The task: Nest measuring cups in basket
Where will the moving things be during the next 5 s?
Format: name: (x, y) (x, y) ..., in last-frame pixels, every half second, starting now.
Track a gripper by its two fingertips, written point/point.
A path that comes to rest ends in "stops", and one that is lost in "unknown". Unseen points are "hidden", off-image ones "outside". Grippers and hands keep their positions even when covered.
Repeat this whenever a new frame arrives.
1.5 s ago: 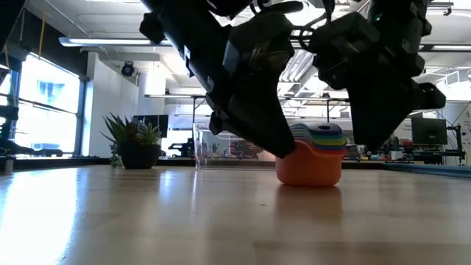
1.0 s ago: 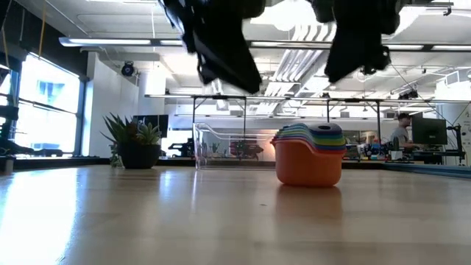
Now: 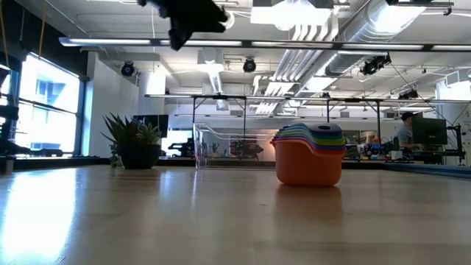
robot's left gripper: (228, 28)/(229, 20) (171, 20)/(169, 11) (137, 35)/(134, 28) (129, 68)/(126, 62) (128, 85)/(125, 80) (125, 97)/(123, 94) stops
robot's right gripper: outside outside outside outside outside outside outside (287, 5)/(295, 12) (291, 43)/(303, 48) (302, 29)/(334, 40) (293, 66)/(362, 76)

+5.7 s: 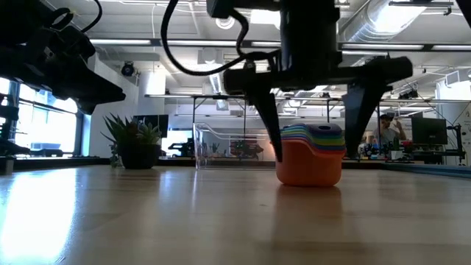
stack of colorful nested measuring cups: (309, 155) (308, 155) (304, 155) (297, 151) (290, 150) (286, 153) (279, 149) (272, 139) (261, 122) (249, 104) (245, 136)
robot's right gripper: (284, 158)/(350, 155) (293, 163)/(337, 161) (307, 163)/(332, 162) (304, 163)/(327, 162) (298, 156)/(318, 154) (287, 156)/(315, 154) (290, 156)/(309, 154) (288, 148)/(302, 146) (278, 105)/(287, 106) (261, 108)/(267, 108) (260, 142)/(263, 142)

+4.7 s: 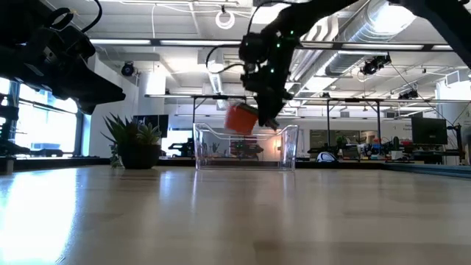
stack of colorful nested measuring cups: (246, 119) (246, 143) (248, 151) stops
robot's right gripper: (260, 124)/(264, 124) (263, 149)/(266, 149) (266, 155)/(269, 155) (264, 155)/(270, 155) (264, 141)/(271, 142) (267, 88)/(276, 96) (297, 41)/(306, 53) (354, 27)/(354, 49) (363, 59)/(362, 81) (361, 76)/(360, 94) (362, 77)/(360, 94)

